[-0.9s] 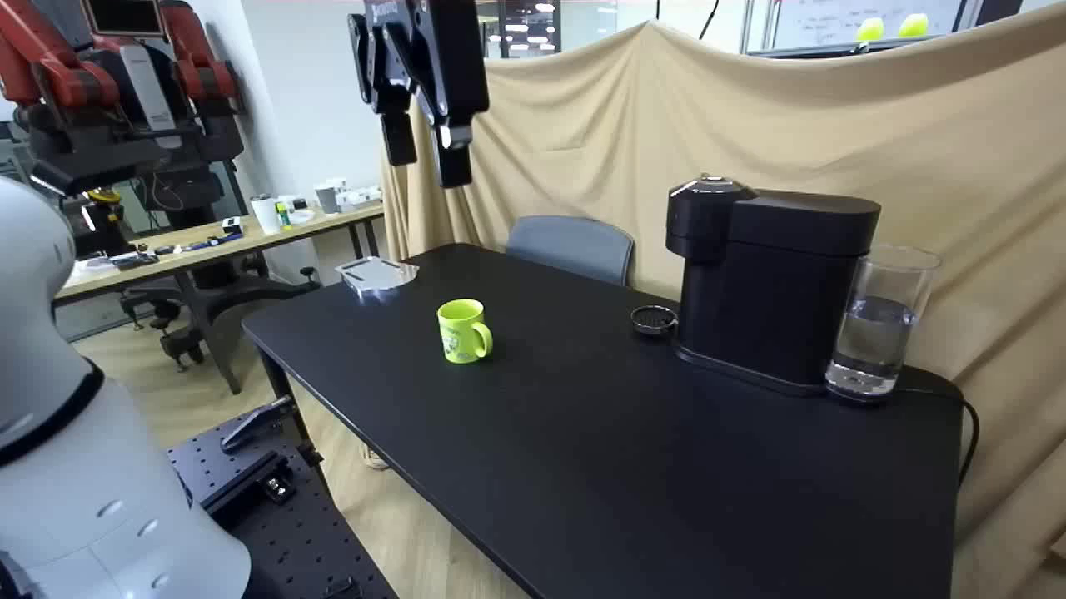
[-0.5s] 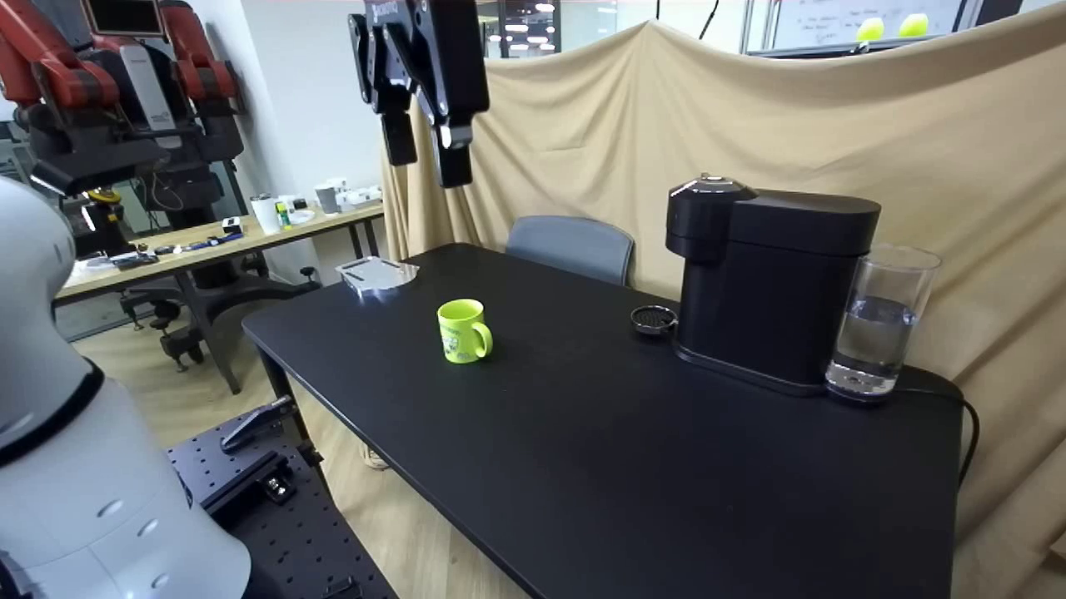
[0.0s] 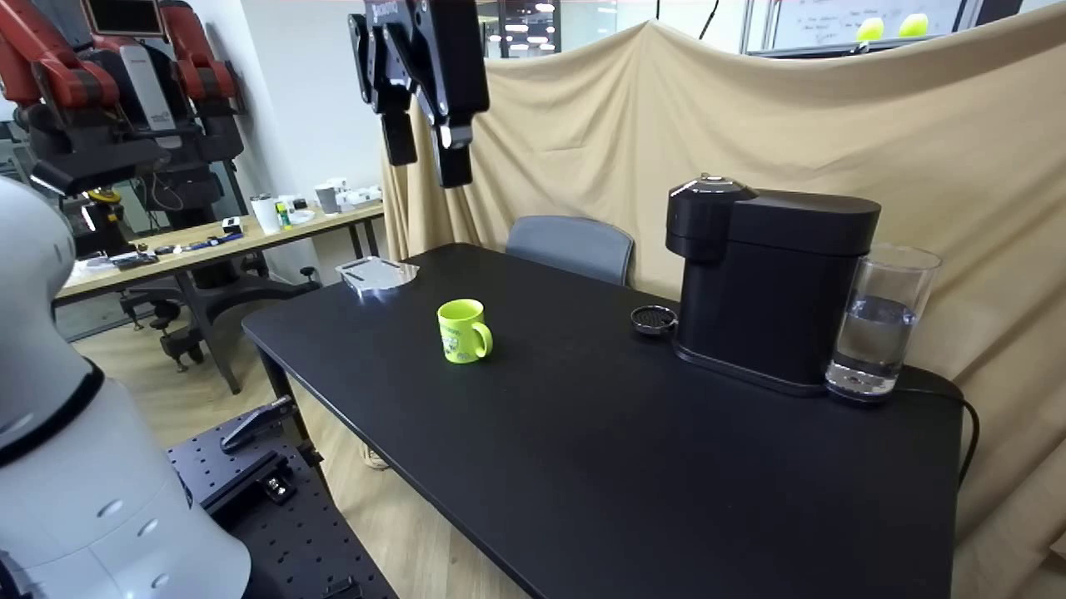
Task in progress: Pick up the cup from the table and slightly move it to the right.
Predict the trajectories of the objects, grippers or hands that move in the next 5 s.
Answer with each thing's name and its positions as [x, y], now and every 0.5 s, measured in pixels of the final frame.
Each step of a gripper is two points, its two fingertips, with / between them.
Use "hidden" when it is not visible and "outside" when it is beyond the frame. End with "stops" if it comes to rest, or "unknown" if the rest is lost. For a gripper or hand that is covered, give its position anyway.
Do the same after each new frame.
gripper: [457, 183]/[409, 164] [493, 207]/[435, 195] [498, 257]/[444, 254] [495, 265]/[443, 264] [500, 266]/[449, 267] [497, 280]/[453, 281] [509, 291]/[466, 291] [511, 300]/[469, 299] [511, 294]/[469, 294] [507, 300]/[464, 301] [504, 319]/[475, 321]

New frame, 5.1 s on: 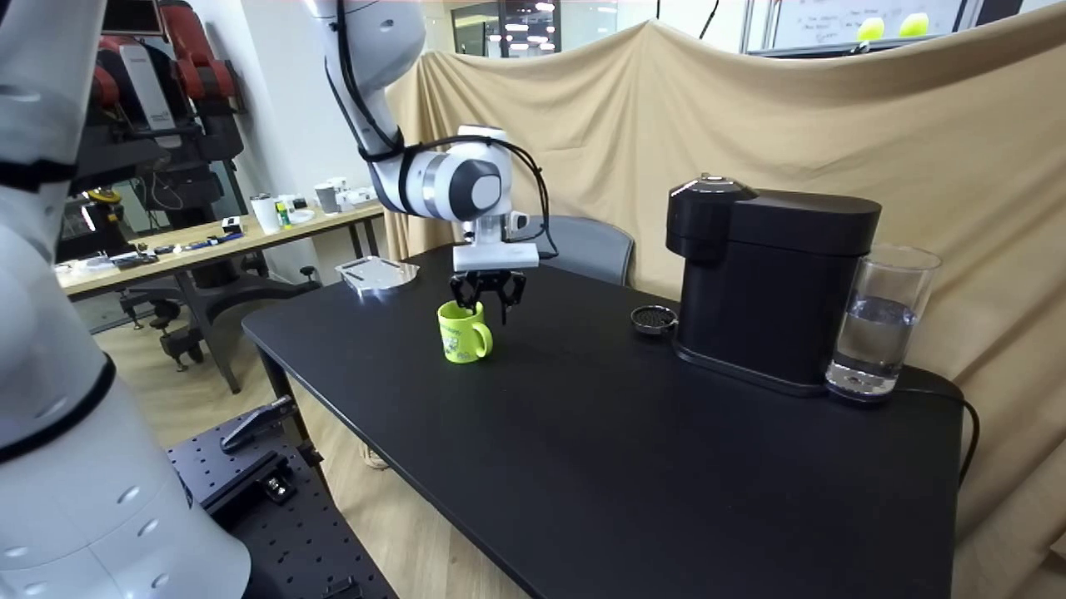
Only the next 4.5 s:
lime green mug: [465, 331] [465, 334] [479, 320] [511, 305] [535, 327] [525, 358] [512, 373] stops
gripper: [504, 321]/[477, 323] [485, 328]/[480, 329] [491, 321]/[487, 321] [534, 287]/[529, 288] [564, 318]/[558, 319] [551, 359]/[546, 358] [539, 372]/[534, 371] [534, 372]/[527, 371] [546, 369]/[513, 364] [549, 339]/[501, 331]

